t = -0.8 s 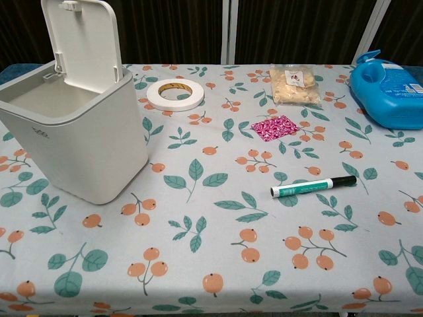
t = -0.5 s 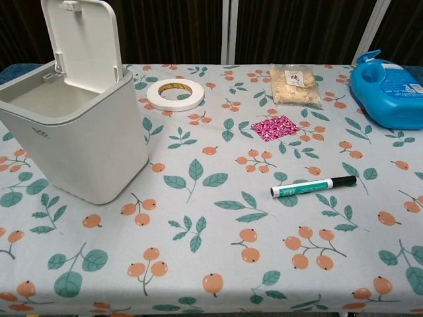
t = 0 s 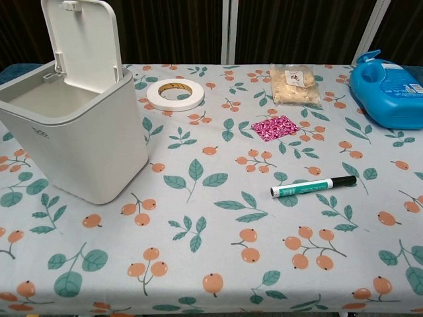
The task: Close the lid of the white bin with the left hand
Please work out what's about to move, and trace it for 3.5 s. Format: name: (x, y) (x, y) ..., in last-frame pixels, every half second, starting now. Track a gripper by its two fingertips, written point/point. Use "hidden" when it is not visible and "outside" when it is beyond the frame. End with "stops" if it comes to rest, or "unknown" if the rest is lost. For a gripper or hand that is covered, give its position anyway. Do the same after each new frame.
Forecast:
white bin lid: (83, 43) (83, 43) (83, 43) (72, 42) (56, 58) (57, 82) (58, 91) (58, 89)
black robot gripper: outside outside (59, 15)/(52, 7) (42, 23)/(45, 12) (29, 44)/(44, 24) (36, 79)/(51, 51) (32, 100)/(45, 71) outside

